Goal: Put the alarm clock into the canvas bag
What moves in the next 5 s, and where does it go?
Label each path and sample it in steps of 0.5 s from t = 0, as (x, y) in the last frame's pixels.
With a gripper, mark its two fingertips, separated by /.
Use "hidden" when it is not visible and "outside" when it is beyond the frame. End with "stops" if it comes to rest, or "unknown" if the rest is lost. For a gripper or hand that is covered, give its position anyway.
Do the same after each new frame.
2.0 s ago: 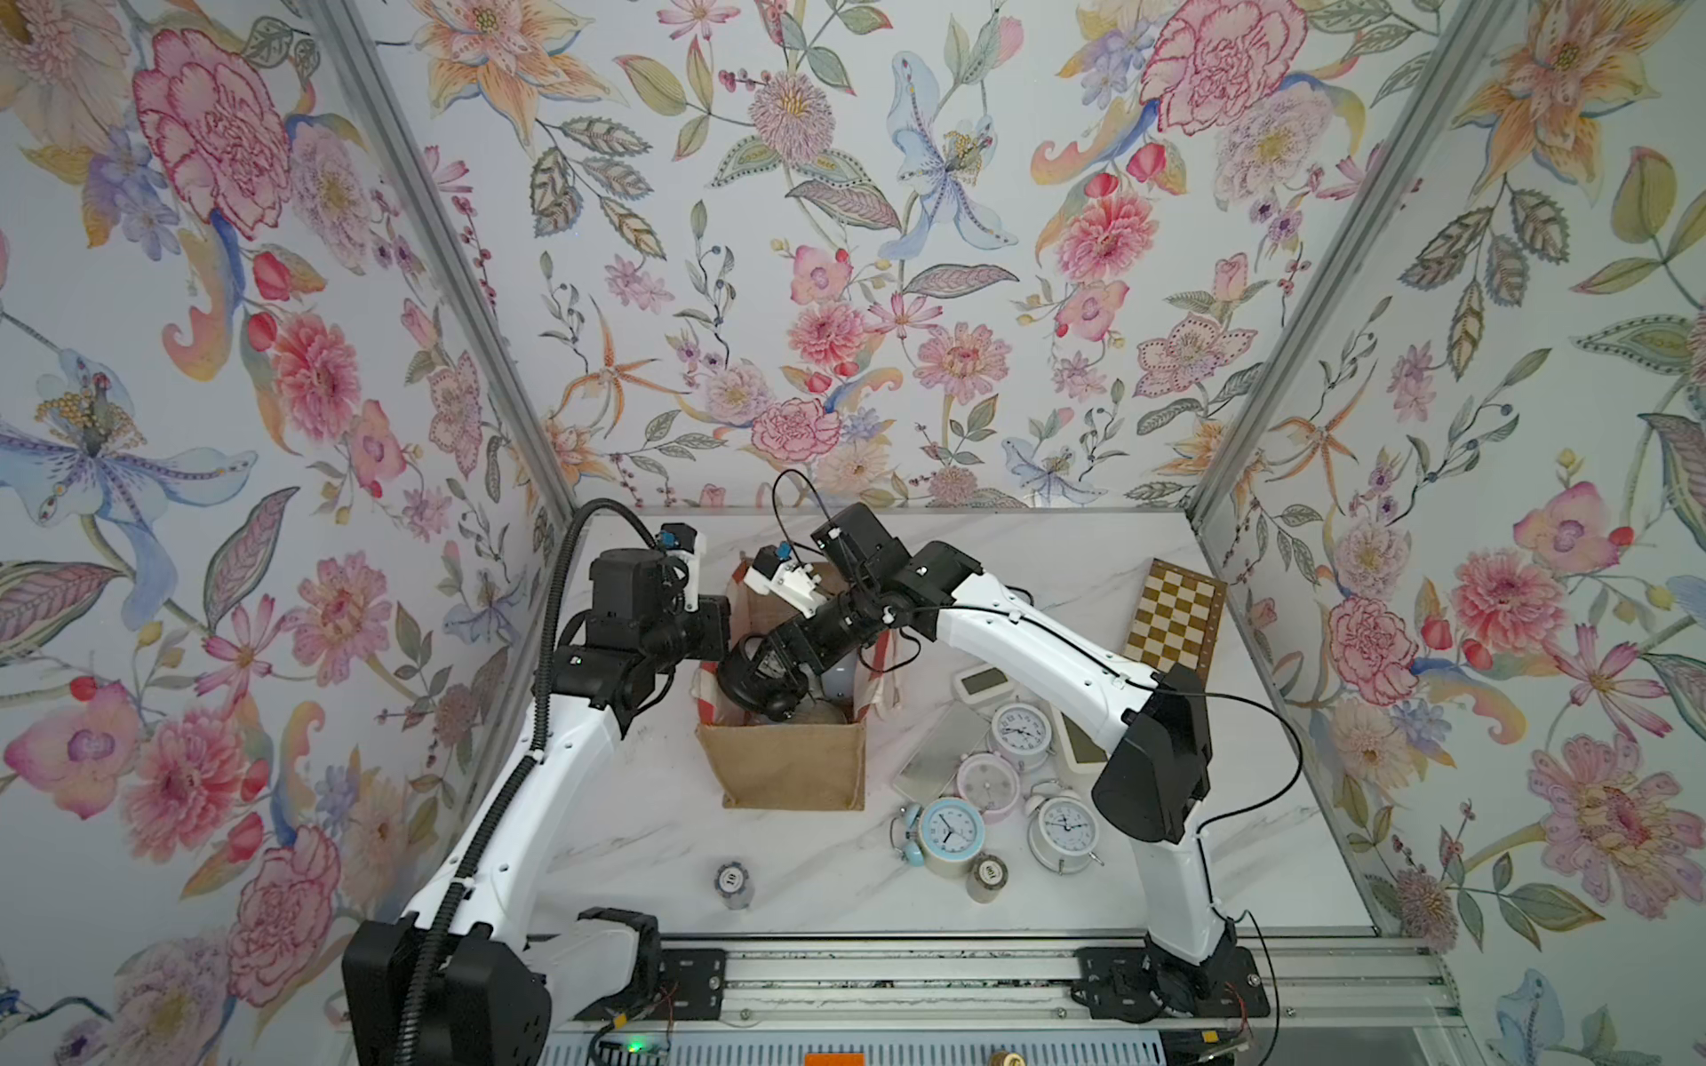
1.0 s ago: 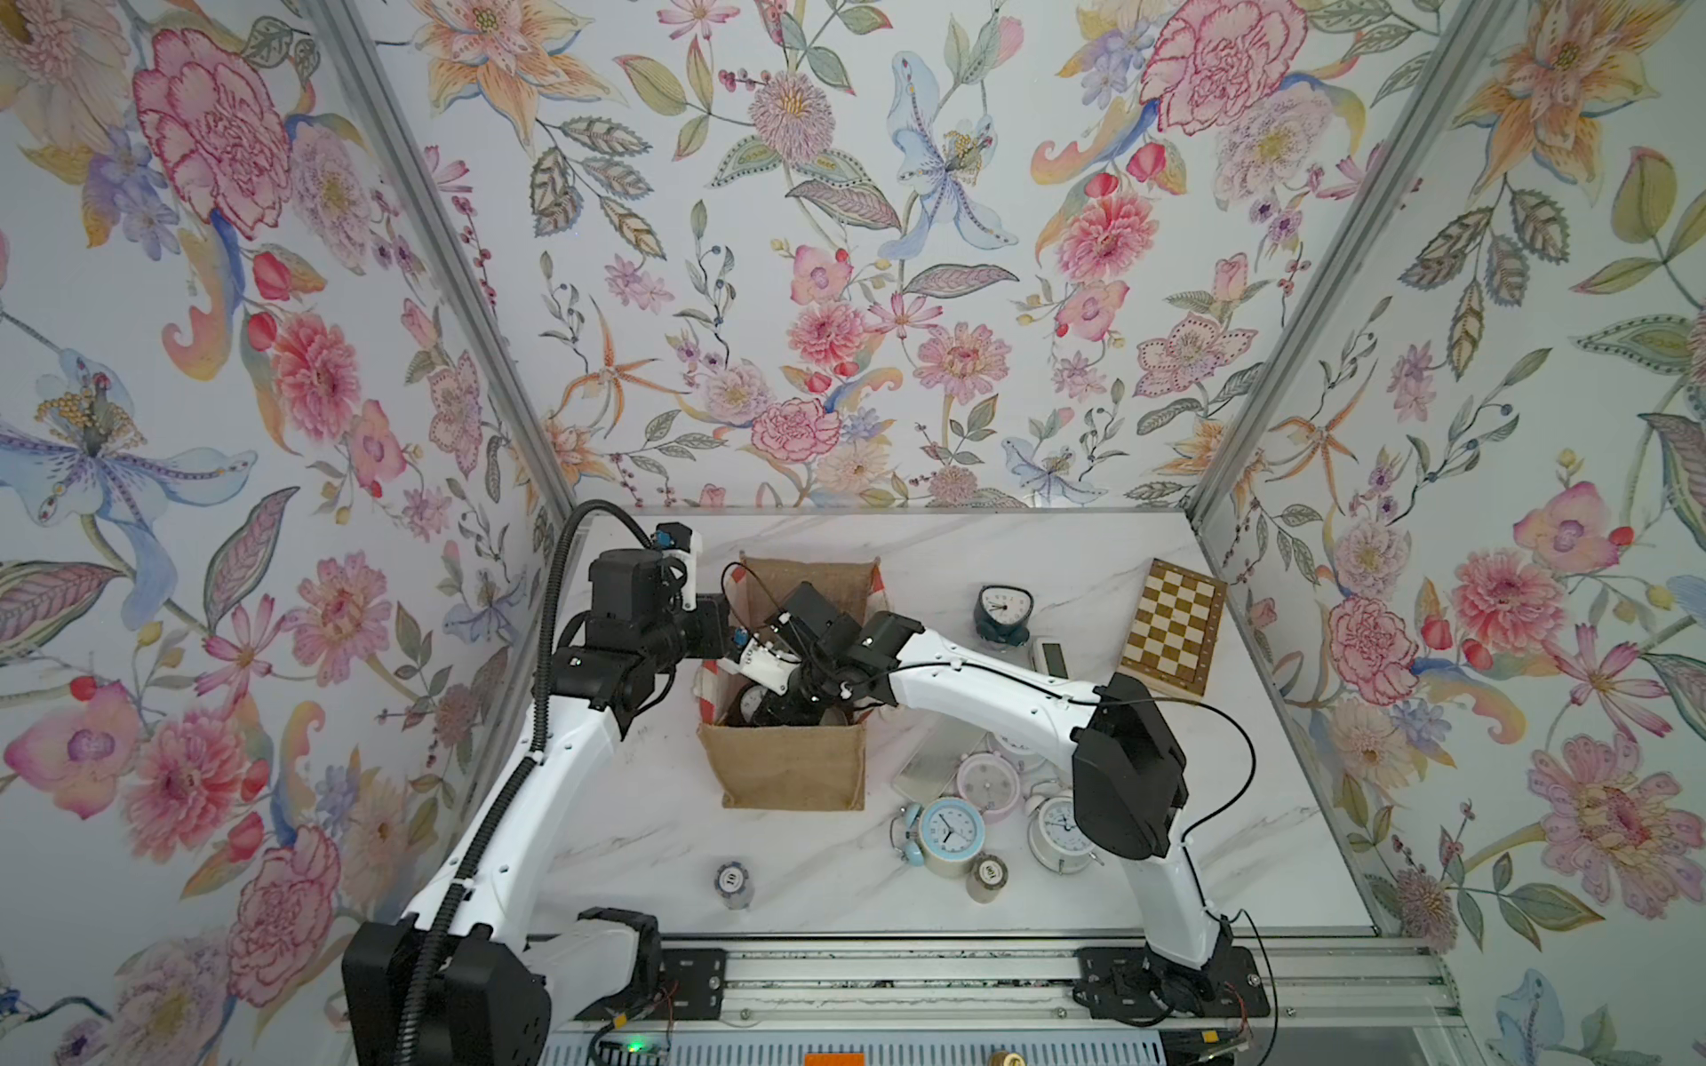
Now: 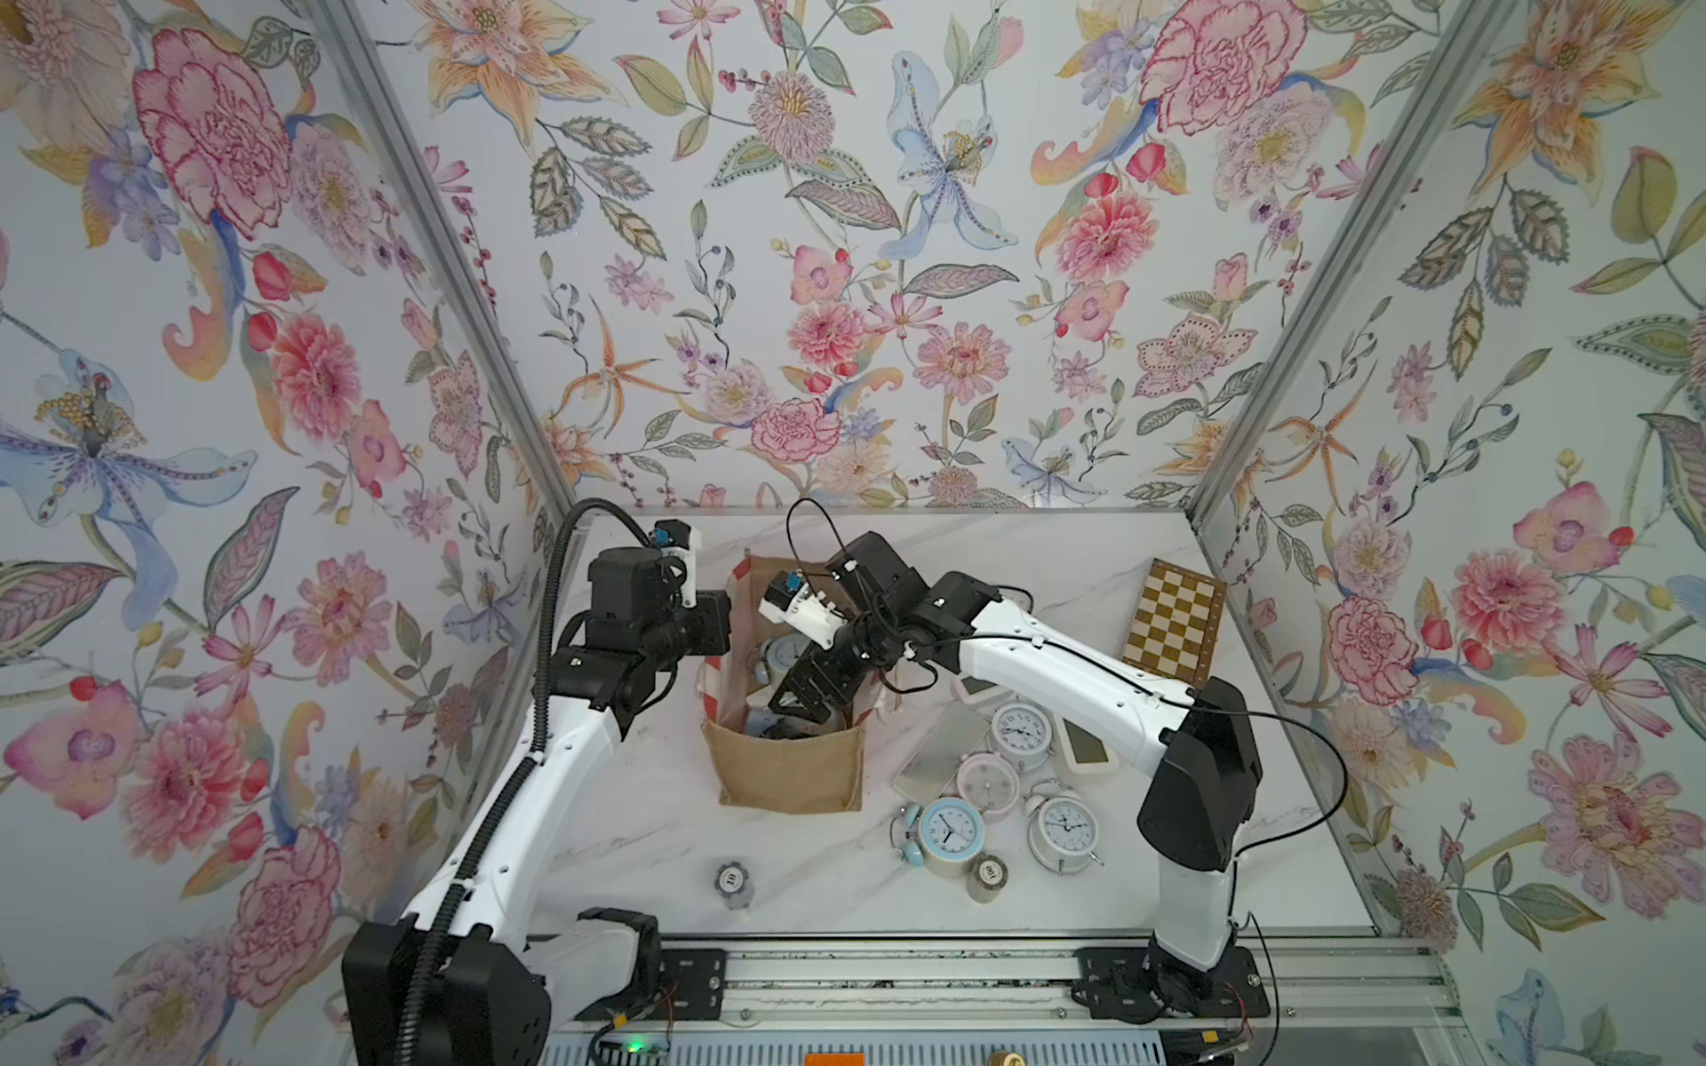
dark teal alarm clock: (1002, 616) (1002, 616) (1002, 616) (1002, 616) (1002, 616) (1002, 616) (1002, 612) (988, 569) (892, 588) (795, 606) (783, 671)
robot's right gripper: (772, 706)/(807, 657) (844, 610)/(895, 573) (954, 567)/(1017, 557) (981, 589)/(1040, 598) (974, 598)/(1030, 608) (977, 598)/(1028, 607) (980, 592)/(1031, 600) (968, 544)/(1023, 548) (860, 541)/(917, 528) (774, 595)/(828, 571) (755, 663)/(806, 637)

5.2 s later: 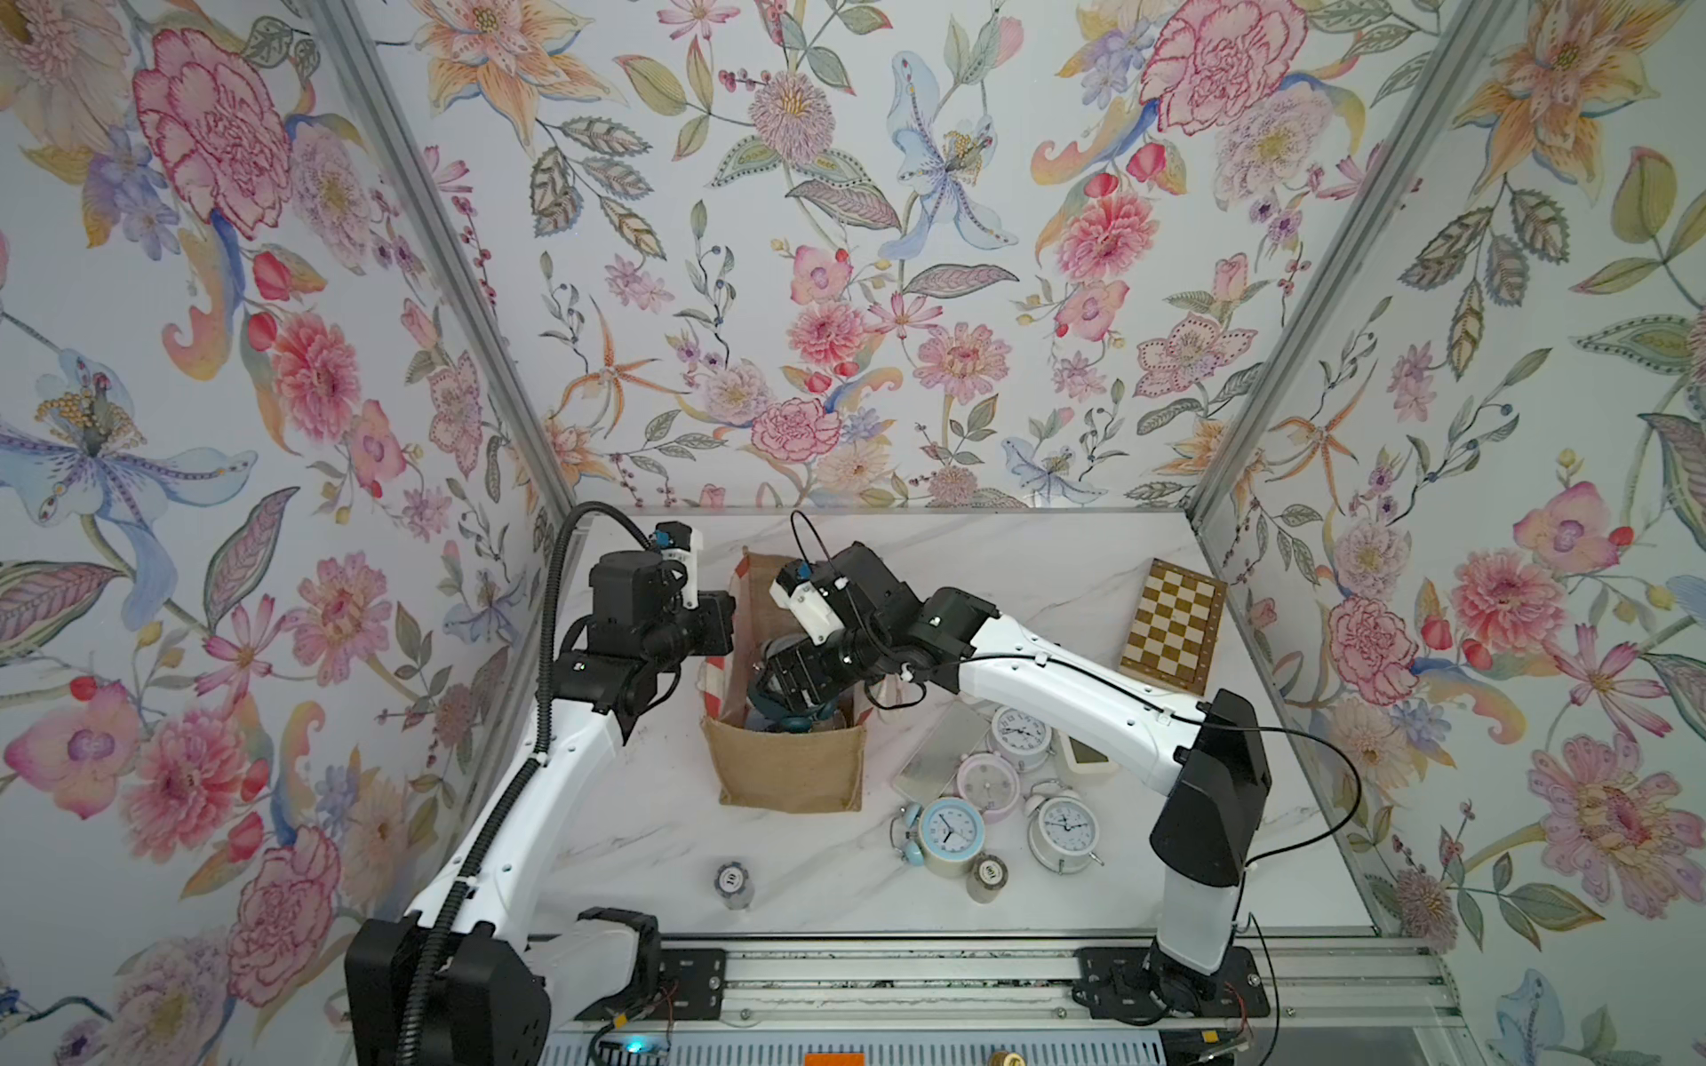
dark teal alarm clock: (781, 693) (797, 714) (805, 725) stops
robot's right gripper: (760, 689)/(809, 661) (777, 728)/(825, 697) (800, 744)/(845, 698) (781, 755)/(824, 708) (783, 714)/(834, 669) (817, 637)/(875, 602) (906, 627)/(967, 607) (966, 667)/(1025, 659) (964, 682)/(1023, 672) (957, 684)/(1013, 671) (954, 684)/(1009, 671)

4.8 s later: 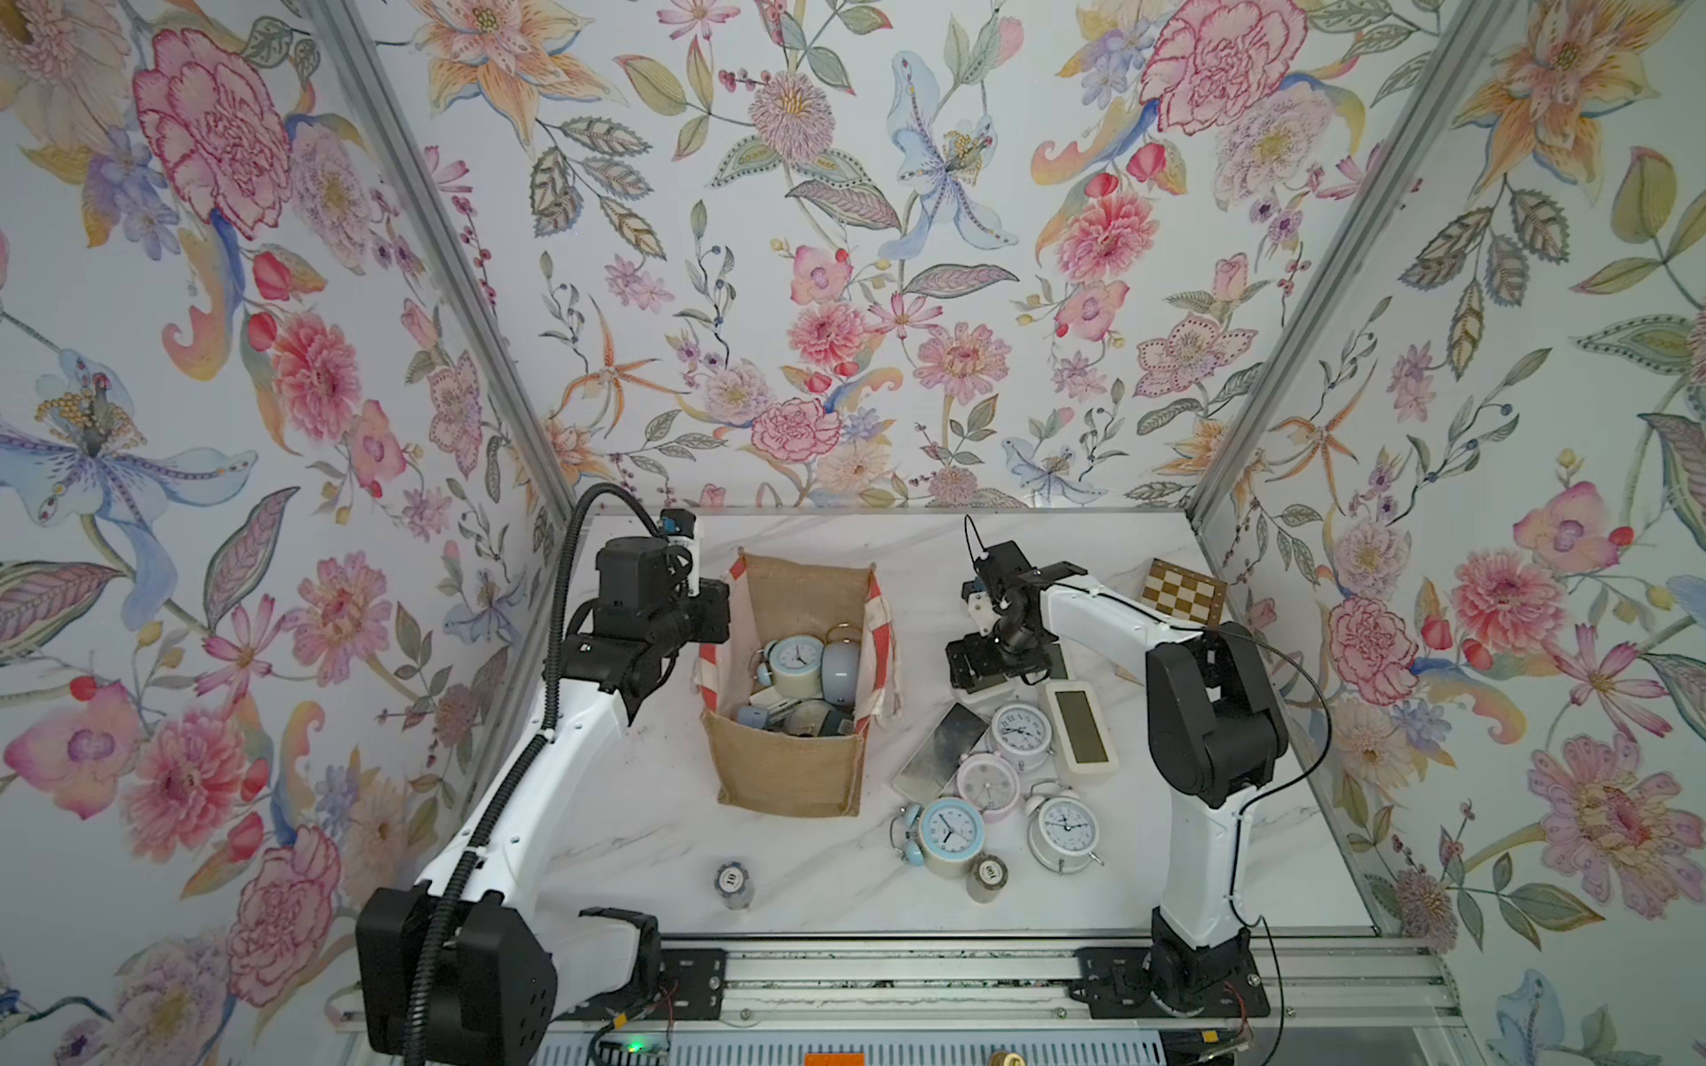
small white digital clock: (984, 685) (984, 685) (981, 682) (978, 680) (973, 637) (925, 581) (858, 628) (823, 661) (835, 676) stops
robot's right gripper: (955, 684)/(1009, 671) (953, 685)/(1008, 670) (951, 685)/(1007, 668) (953, 690)/(1005, 675) (948, 640)/(1003, 626) (895, 579)/(950, 550) (808, 626)/(838, 568) (798, 681)/(807, 620) (835, 695)/(841, 632) (836, 702)/(839, 633) (815, 683)/(826, 612)

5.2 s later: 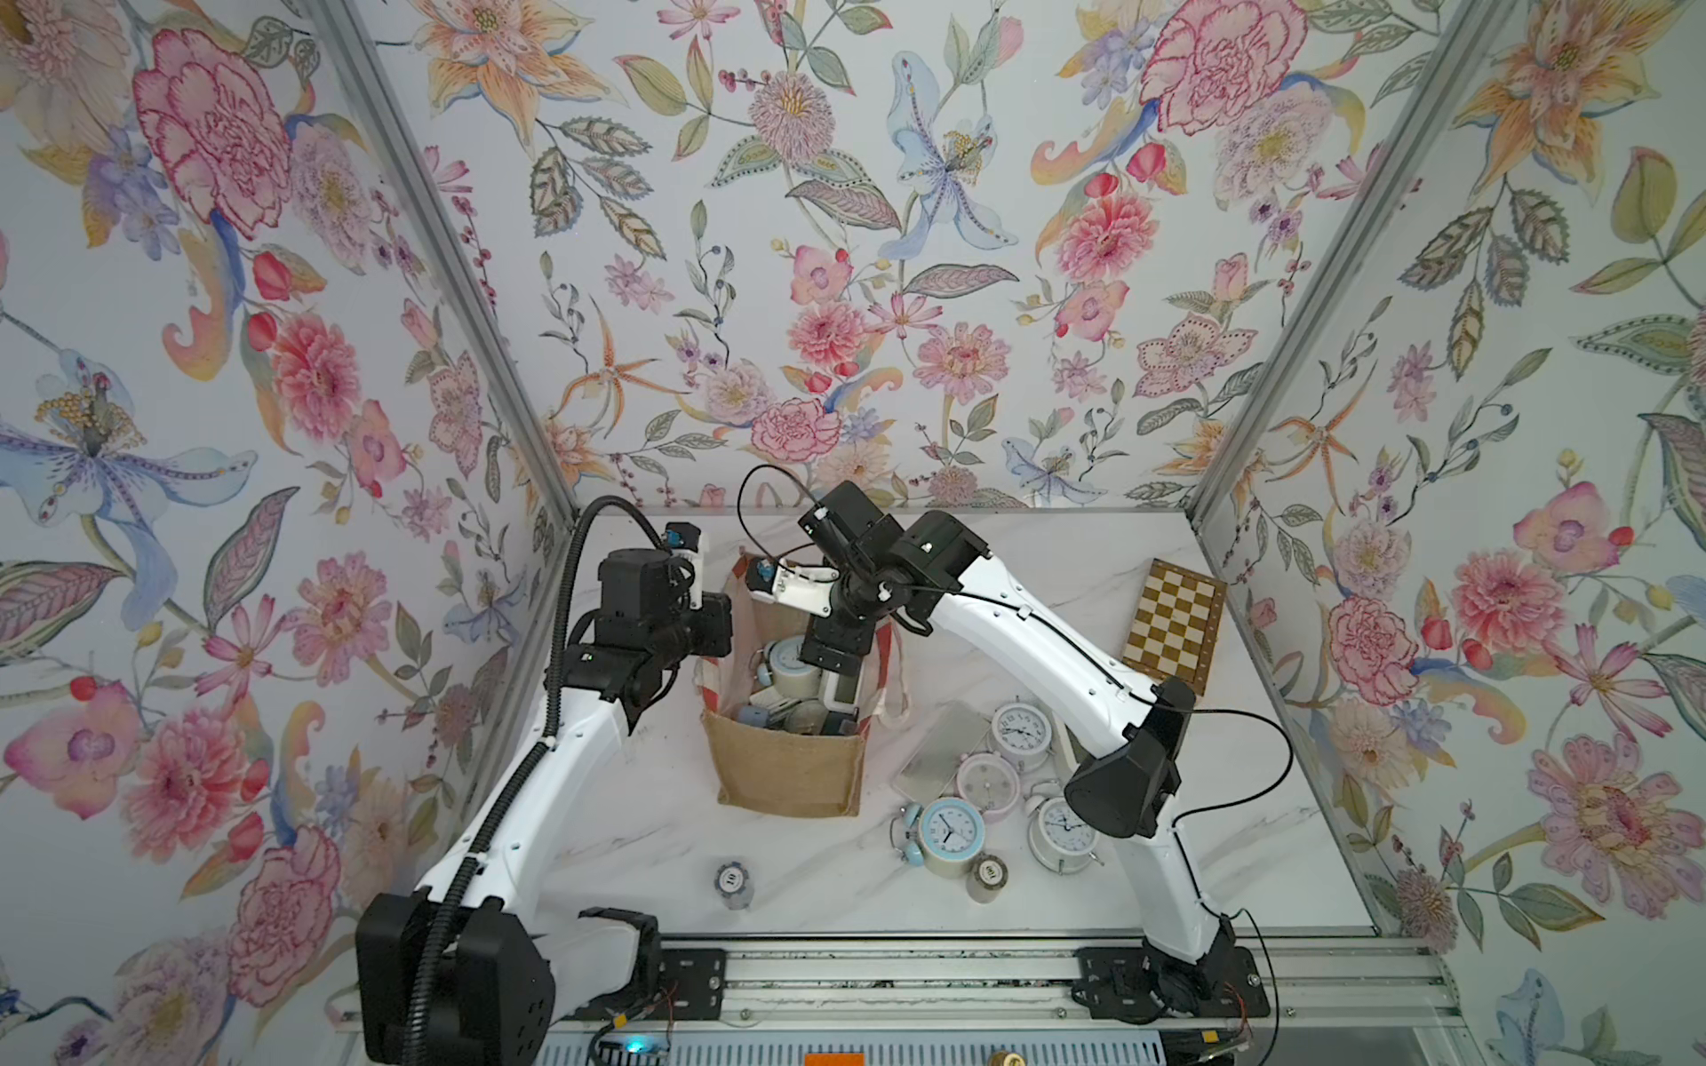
small white digital clock: hidden hidden (1053, 664) (1053, 664) (1053, 664) (1053, 662) (1050, 654) (1034, 613) (972, 561) (859, 546) (781, 587)
robot's right gripper: (809, 659)/(827, 587) (868, 573)/(914, 517) (975, 575)/(1035, 549) (1028, 634)/(1079, 635) (1032, 656)/(1075, 659) (1034, 666)/(1069, 667) (1036, 663)/(1067, 664) (1022, 617)/(1054, 616) (968, 548)/(1000, 547) (854, 542)/(879, 548) (768, 589)/(794, 597)

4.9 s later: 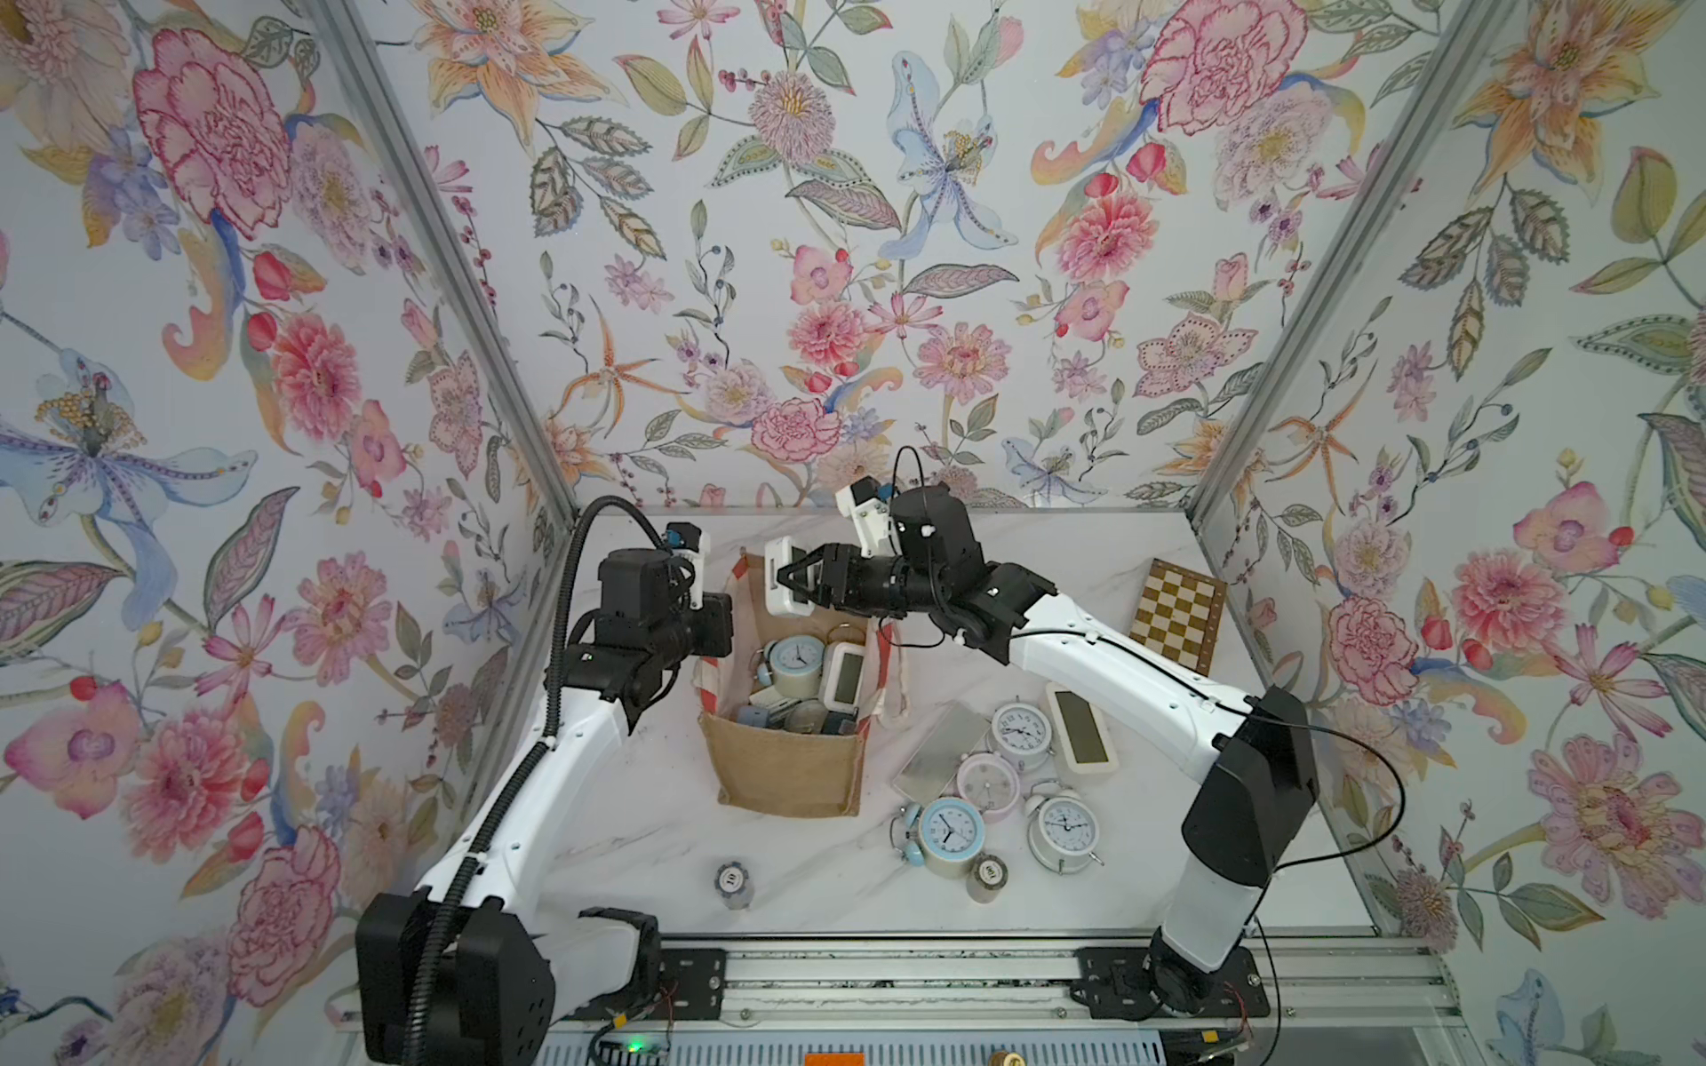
small white digital clock: (786, 578) (761, 621) (761, 638) (763, 647) stops
robot's right gripper: (781, 575)/(805, 583) (741, 617)/(769, 627) (753, 626)/(784, 636) (749, 625)/(795, 636) (760, 590)/(808, 595) (805, 551)/(854, 547) (945, 572)/(996, 568) (1035, 661)/(1087, 667) (1054, 717)/(1109, 726) (1056, 730)/(1111, 738) (1062, 730)/(1117, 737)

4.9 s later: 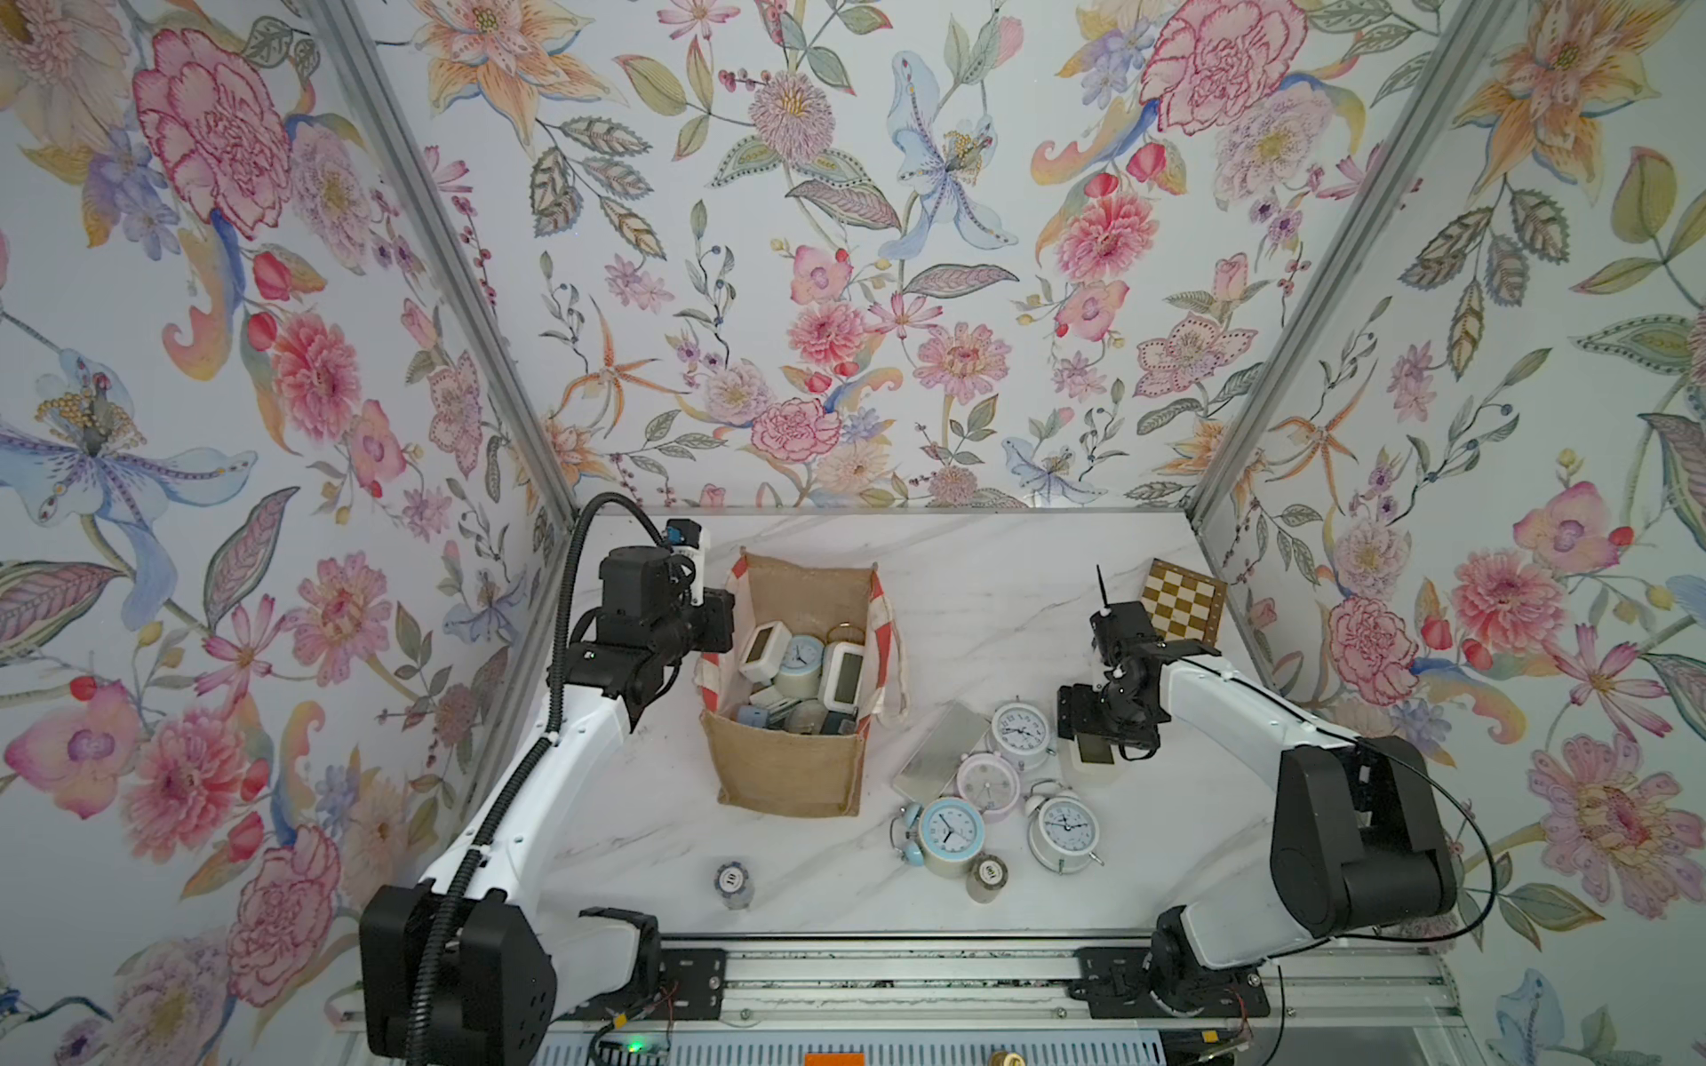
large white digital clock: (1090, 730) (1098, 730) (1033, 669) (967, 608) (901, 546) (830, 591) (778, 632) (799, 653) (797, 664) stops
robot's right gripper: (1061, 731)/(1117, 738) (1072, 727)/(1124, 734) (1075, 706)/(1123, 714) (1030, 602)/(1075, 605) (887, 548)/(927, 546) (771, 596)/(811, 595) (756, 630)/(801, 635) (783, 645)/(830, 648) (778, 631)/(842, 630) (772, 578)/(845, 569) (836, 549)/(911, 532)

